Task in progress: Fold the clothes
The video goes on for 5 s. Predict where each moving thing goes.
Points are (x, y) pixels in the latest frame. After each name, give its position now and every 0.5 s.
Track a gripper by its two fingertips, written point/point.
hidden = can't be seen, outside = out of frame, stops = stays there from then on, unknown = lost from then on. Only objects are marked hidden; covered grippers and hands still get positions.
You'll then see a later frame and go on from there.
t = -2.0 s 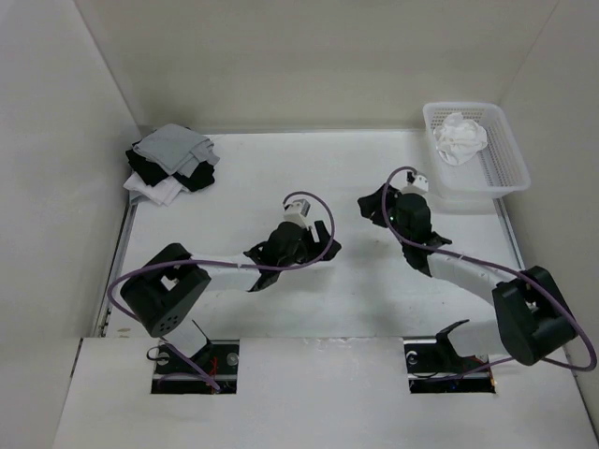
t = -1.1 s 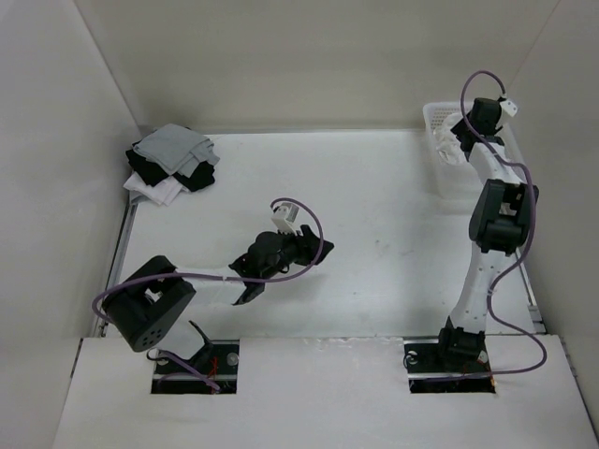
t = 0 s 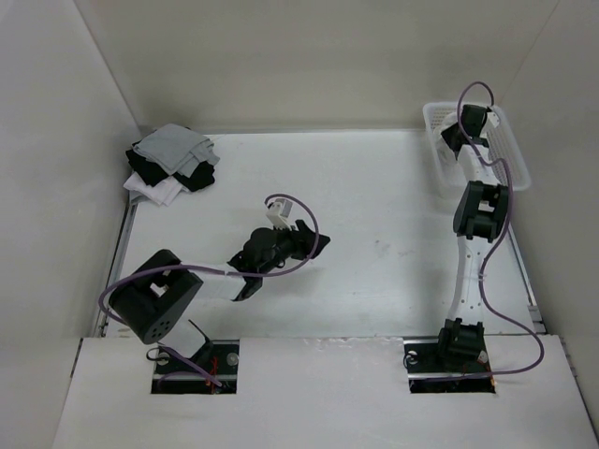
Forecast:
white tank top: (460, 138) (465, 110) (383, 190) (314, 254) (314, 254) (314, 254) (314, 254) (314, 254) (314, 254) (313, 249) (312, 247)
robot's left gripper: (316, 235)/(329, 237) (314, 237)/(327, 239) (281, 222)/(293, 221) (264, 221)/(278, 217) (268, 217)/(285, 211) (288, 207)/(294, 206) (284, 208)/(291, 208) (287, 207)/(290, 207) (286, 200)/(289, 199) (276, 182)/(278, 181) (274, 190)/(277, 190)
robot's right gripper: (447, 136)/(447, 136) (469, 103)/(469, 103) (420, 101)/(420, 101) (347, 236)/(355, 239) (338, 233)/(349, 237) (335, 224)/(344, 227) (338, 228)/(347, 231) (337, 226)/(346, 230) (332, 220)/(343, 225) (324, 200)/(330, 204) (325, 217)/(332, 222)

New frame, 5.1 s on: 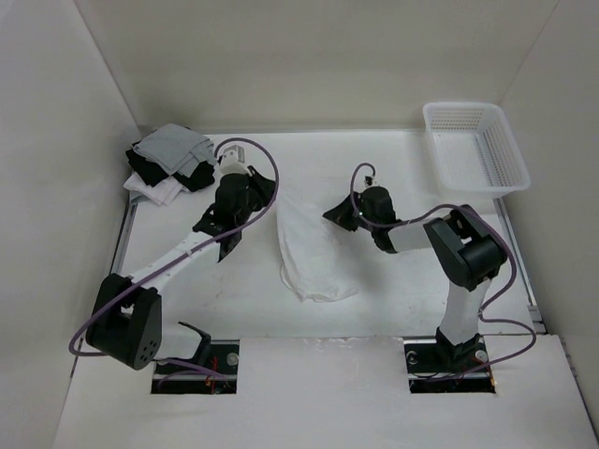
white tank top: (312, 247) (268, 154) (236, 203) (239, 220) (255, 242) (259, 247) (262, 245) (278, 237) (321, 226) (299, 210) (296, 169)
robot's left gripper: (272, 181)/(274, 181) (227, 78)/(230, 77) (249, 238)/(251, 237) (266, 273)/(268, 272) (291, 307)/(293, 307) (294, 313)/(296, 314) (294, 313)/(296, 314) (293, 309)/(295, 310) (261, 214)/(263, 214) (216, 159)/(218, 159) (228, 138)/(230, 136)
robot's right gripper: (324, 213)/(324, 213) (346, 99)/(346, 99) (317, 229)/(321, 228) (275, 206)/(288, 206) (293, 200)/(306, 202) (300, 217)/(314, 217) (296, 220)/(306, 220) (311, 224)/(311, 224) (368, 186)/(368, 186) (393, 185)/(393, 185) (363, 143)/(363, 143)

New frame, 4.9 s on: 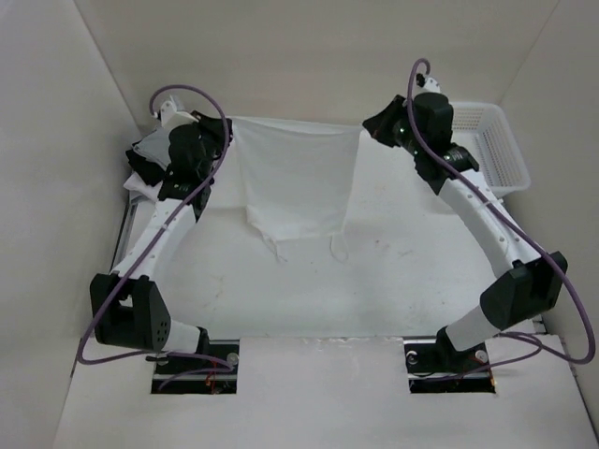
white tank top: (296, 176) (295, 126) (290, 194) (286, 256) (288, 216) (292, 144) (327, 176) (361, 212) (363, 214) (359, 216) (337, 224)
robot's left gripper: (226, 120)/(228, 118) (216, 109)/(219, 108) (236, 238)/(238, 237) (228, 253)/(230, 252) (228, 198)/(230, 196) (208, 85)/(210, 84) (233, 244)/(239, 239) (252, 211)/(265, 206) (280, 200)/(292, 197) (288, 198)/(290, 198) (258, 244)/(259, 243)
robot's right gripper: (365, 120)/(365, 120) (381, 117)/(381, 117) (358, 260)/(358, 260) (356, 264)/(356, 264) (346, 184)/(346, 184) (368, 92)/(368, 92) (350, 251)/(351, 252) (361, 243)/(367, 246) (369, 249)/(376, 253) (376, 249)/(384, 254) (366, 248)/(377, 254)

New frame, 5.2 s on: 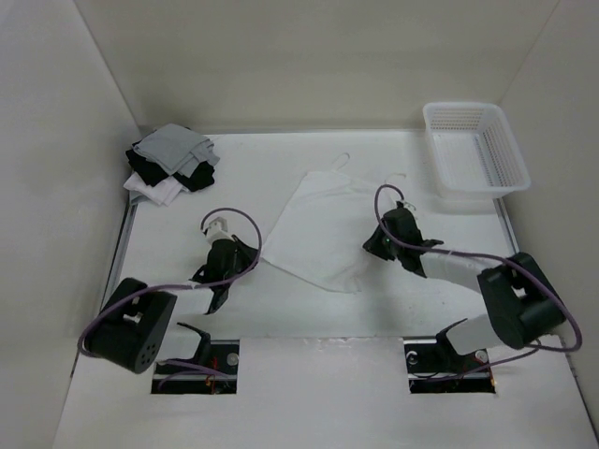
white tank top: (327, 228) (323, 225) (324, 229) (326, 232) (329, 230) (332, 228) (335, 226) (337, 224) (339, 223) (339, 223) (332, 225)
robot's left gripper: (256, 250)/(258, 249) (250, 243)/(252, 242) (251, 247)/(253, 246) (250, 244)/(252, 243) (243, 255)/(245, 254) (265, 198)/(267, 197) (283, 172)/(285, 171) (266, 197)/(273, 192) (274, 221)/(283, 216) (280, 218)/(285, 215) (278, 219)/(280, 218)
robot's right gripper: (365, 245)/(367, 246) (366, 216)/(375, 221) (355, 274)/(361, 277) (359, 289)/(359, 289) (370, 326)/(370, 326) (393, 259)/(393, 259) (401, 230)/(401, 230) (389, 221)/(395, 226) (367, 263)/(376, 268) (364, 266)/(371, 269) (369, 263)/(369, 263)

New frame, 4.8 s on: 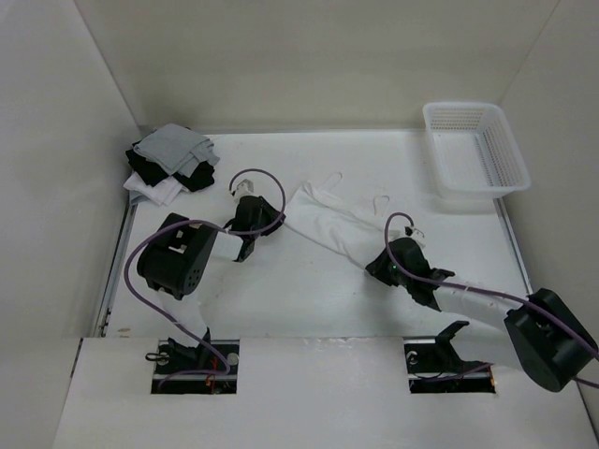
white tank top: (339, 223) (326, 227) (287, 240) (269, 249) (267, 251) (267, 256) (269, 264) (291, 278) (296, 259) (292, 238) (285, 247)
robot's left gripper: (281, 217)/(284, 215) (269, 219)/(271, 218) (238, 214)/(240, 213) (234, 242)/(236, 240) (233, 242)/(235, 241) (223, 218)/(225, 217) (190, 232)/(192, 232) (223, 250)/(225, 249) (243, 209)/(245, 207) (236, 202)/(238, 200) (227, 220)/(228, 219)
robot's right gripper: (367, 267)/(370, 268) (372, 254)/(372, 254) (353, 261)/(361, 264) (301, 267)/(311, 269) (298, 268)/(299, 268) (324, 251)/(324, 251) (366, 301)/(366, 301) (367, 265)/(367, 265) (355, 222)/(355, 222) (354, 216)/(354, 216) (341, 263)/(341, 263)

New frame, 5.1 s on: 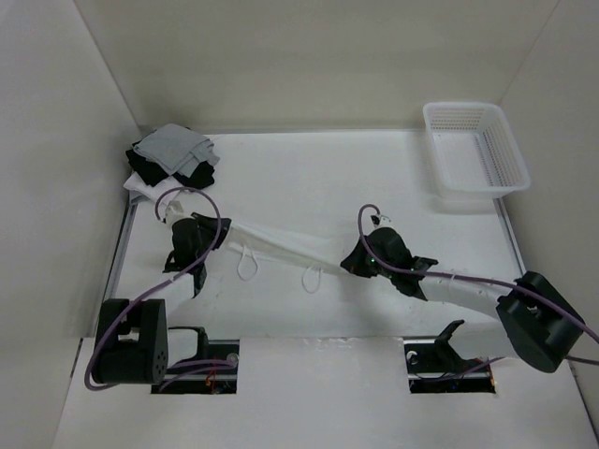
white tank top: (284, 250) (283, 252) (283, 254) (283, 254) (288, 255) (302, 259) (311, 258) (302, 258) (295, 262) stops
robot's left gripper: (227, 220)/(228, 219) (217, 247)/(219, 243) (246, 236)/(251, 233) (237, 231)/(242, 227) (230, 236)/(233, 231) (261, 241)/(266, 237) (270, 245)/(276, 241) (253, 239)/(258, 235) (260, 241)/(266, 237) (286, 243)/(295, 241) (274, 255)/(283, 251)
robot's right gripper: (341, 263)/(341, 263) (342, 273)/(342, 274) (338, 264)/(348, 266) (331, 256)/(340, 259) (337, 261)/(337, 261) (363, 259)/(363, 259) (339, 236)/(339, 236) (287, 235)/(287, 235) (286, 239)/(290, 240) (322, 247)/(329, 249) (325, 241)/(325, 241)

